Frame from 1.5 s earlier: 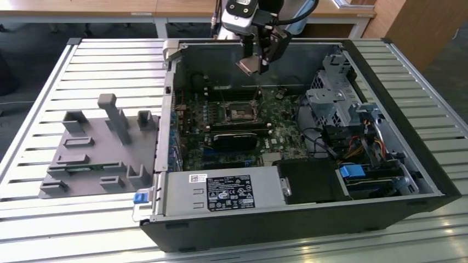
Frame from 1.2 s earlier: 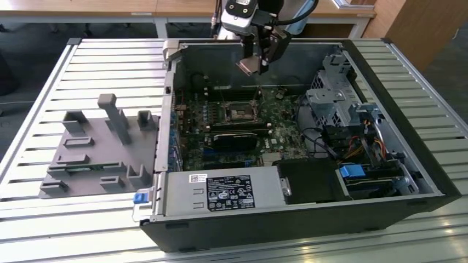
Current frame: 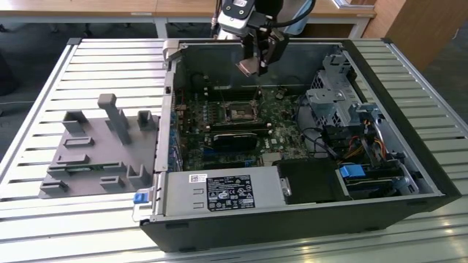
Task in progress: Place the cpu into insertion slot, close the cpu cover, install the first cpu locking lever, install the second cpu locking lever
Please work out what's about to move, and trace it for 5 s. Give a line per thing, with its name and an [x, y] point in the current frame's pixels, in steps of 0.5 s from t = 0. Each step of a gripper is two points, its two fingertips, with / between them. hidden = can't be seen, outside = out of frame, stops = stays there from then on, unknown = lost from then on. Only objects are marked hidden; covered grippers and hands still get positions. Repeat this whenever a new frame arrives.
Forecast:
silver square CPU: [250, 66] [249, 68] [249, 70] [248, 72] [247, 74] [247, 76] [246, 77] [245, 78] stops
gripper: [259, 81]/[247, 68] [257, 83]/[246, 70] [257, 85]/[247, 72] [256, 88]/[247, 74] [255, 89]/[248, 76] [254, 91]/[249, 77] [253, 92]/[249, 78] [252, 93]/[248, 79] [250, 94]/[247, 80] stops

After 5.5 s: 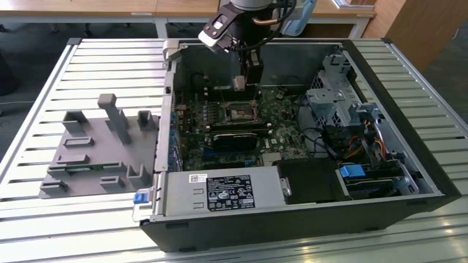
silver square CPU: [244, 83] [243, 85] [242, 87] [242, 89] [241, 90] [241, 92] [241, 94] [241, 95] [241, 97] [240, 100] [240, 102]
gripper: [248, 97]/[245, 84] [247, 99]/[244, 85] [247, 101]/[243, 88] [246, 103]/[243, 90] [246, 104]/[243, 91] [246, 106]/[243, 93] [246, 107]/[243, 94] [245, 109]/[242, 96] [245, 112]/[242, 98] [244, 114]/[242, 101] [244, 116]/[241, 103]

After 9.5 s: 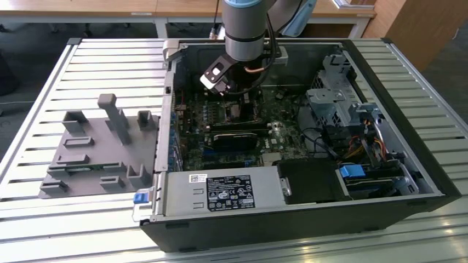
gripper: [243, 123]/[241, 110] [243, 123]/[241, 110] [243, 124]/[241, 109] [243, 123]/[241, 109] [243, 122]/[241, 107] [243, 119]/[241, 109] [243, 116]/[242, 111] [242, 114]/[242, 113] stops

